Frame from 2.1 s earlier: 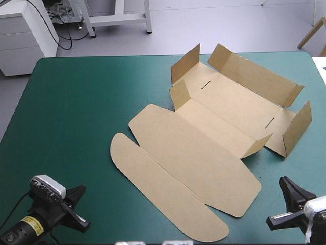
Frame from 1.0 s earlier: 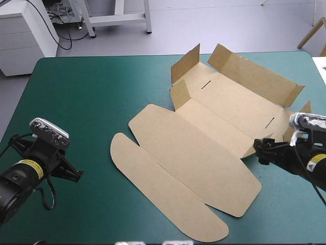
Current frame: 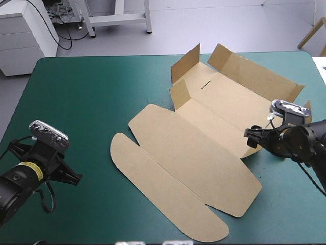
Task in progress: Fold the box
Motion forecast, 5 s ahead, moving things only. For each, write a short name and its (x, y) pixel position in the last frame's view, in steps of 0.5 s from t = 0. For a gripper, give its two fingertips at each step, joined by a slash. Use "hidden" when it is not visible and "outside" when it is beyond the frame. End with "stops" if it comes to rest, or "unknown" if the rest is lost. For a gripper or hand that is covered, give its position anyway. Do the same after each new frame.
brown cardboard box: (211, 140) (211, 140) (211, 140) (211, 140) (209, 144) (204, 147) (200, 147) (185, 152) (166, 158) (162, 169) (165, 166)
left gripper: (57, 144)/(60, 146) (57, 144)/(60, 146) (57, 145)/(60, 147) (58, 145)/(61, 148) (58, 145)/(61, 148) (58, 145)/(61, 147) (58, 144)/(61, 146) (59, 142)/(62, 145) (60, 141)/(63, 143) (61, 139)/(64, 141) (62, 138)/(65, 140)
right gripper: (248, 144)/(255, 127) (249, 139)/(270, 142) (244, 138)/(272, 153) (246, 142)/(264, 152) (253, 145)/(259, 148) (244, 130)/(246, 130) (228, 107)/(229, 106) (201, 103)/(202, 101) (170, 106)/(170, 103) (160, 114)/(159, 111) (159, 112)/(159, 110)

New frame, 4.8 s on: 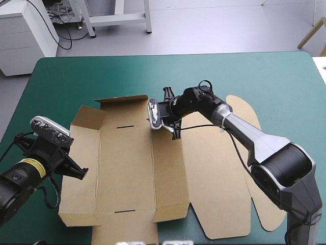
brown cardboard box: (167, 168) (164, 162) (164, 164) stops
left gripper: (62, 138)/(65, 140) (62, 138)/(65, 140) (62, 138)/(65, 141) (62, 138)/(65, 141) (63, 138)/(66, 141) (69, 137)/(72, 140) (74, 120)/(77, 123) (76, 107)/(78, 110) (58, 108)/(60, 114) (41, 110)/(42, 118) (31, 115)/(32, 124)
right gripper: (159, 114)/(158, 112) (160, 108)/(160, 106) (162, 107)/(169, 94) (177, 98)/(191, 80) (256, 84)/(273, 71) (271, 108)/(282, 87) (273, 126)/(288, 111) (274, 140)/(294, 130) (275, 140)/(295, 130) stops

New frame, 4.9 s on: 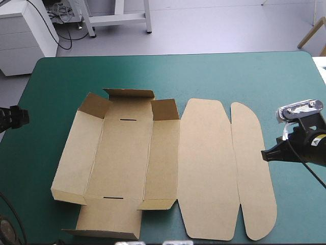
brown cardboard box: (164, 165) (164, 165) (164, 165) (164, 165) (164, 165) (165, 165) (167, 165) (170, 159) (180, 155) (186, 155) (184, 162)
left gripper: (27, 111)/(28, 121) (46, 128)/(44, 136) (66, 146)/(61, 152) (85, 163)/(77, 167) (92, 166)/(82, 170) (91, 168)/(83, 172) (87, 169)/(84, 171) (90, 155)/(88, 158) (105, 117)/(104, 117) (128, 94)/(127, 92) (147, 98)/(146, 95)
right gripper: (277, 140)/(296, 130) (277, 139)/(296, 129) (277, 138)/(296, 128) (278, 138)/(296, 128) (278, 138)/(296, 128) (278, 138)/(296, 128) (277, 138)/(296, 128) (277, 133)/(297, 124) (279, 129)/(297, 121) (281, 127)/(293, 122) (283, 126)/(287, 123)

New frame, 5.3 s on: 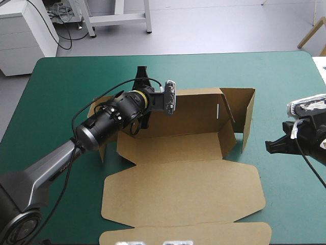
brown cardboard box: (181, 166) (179, 166) (180, 168) (178, 171) (171, 170) (171, 170) (171, 170) (170, 171) (169, 171) stops
left gripper: (152, 101)/(152, 98) (155, 107)/(155, 104) (158, 113)/(158, 110) (154, 121)/(155, 118) (147, 119)/(147, 116) stops
right gripper: (283, 126)/(287, 122) (283, 126)/(287, 122) (282, 125)/(285, 121) (278, 121)/(281, 117) (267, 103)/(269, 99) (258, 76)/(259, 71) (232, 75)/(234, 71) (228, 101)/(229, 97) (230, 117)/(231, 114) (223, 141)/(224, 137) (213, 142)/(213, 138)

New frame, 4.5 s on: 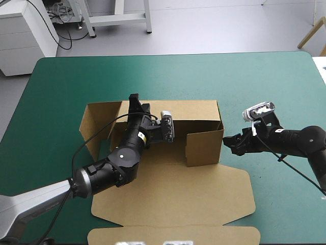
brown cardboard box: (168, 171) (168, 171) (167, 171) (164, 171) (165, 173) (178, 171) (190, 169) (190, 169) (190, 168) (190, 166) (190, 165)
left gripper: (146, 118)/(146, 115) (146, 118)/(146, 115) (146, 119)/(146, 115) (144, 119)/(144, 115) (158, 140)/(155, 106) (175, 153)/(172, 112) (181, 146)/(176, 111) (133, 92)/(125, 77) (80, 71)/(82, 74) (65, 91)/(67, 94) (53, 107)/(55, 110)
right gripper: (223, 142)/(224, 138) (212, 142)/(213, 138) (204, 141)/(206, 137) (209, 135)/(216, 131) (210, 131)/(216, 129) (218, 126)/(222, 124) (225, 121)/(229, 119) (225, 121)/(229, 119) (227, 119)/(230, 117) (230, 112)/(234, 109) (231, 106)/(235, 103)

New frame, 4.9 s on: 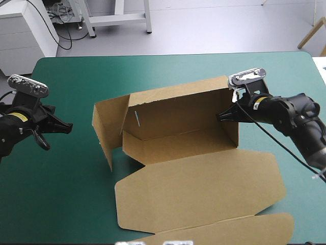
brown cardboard box: (191, 165) (189, 164) (188, 164) (187, 163) (187, 163) (187, 163) (187, 163) (187, 163) (195, 149) (222, 127) (234, 125)
left gripper: (52, 107)/(55, 110) (54, 107)/(56, 110) (55, 107)/(57, 110) (56, 107)/(58, 110) (56, 107)/(58, 110) (56, 107)/(58, 110) (56, 108)/(58, 111) (56, 109)/(58, 112) (56, 109)/(58, 112) (54, 110)/(56, 113) (52, 114)/(54, 117)
right gripper: (233, 106)/(236, 104) (225, 105)/(231, 102) (217, 103)/(226, 100) (215, 98)/(223, 91) (230, 86)/(227, 68) (230, 92)/(231, 76) (216, 106)/(228, 100) (218, 111)/(224, 108) (227, 94)/(232, 92) (259, 69)/(264, 67) (274, 68)/(279, 65)

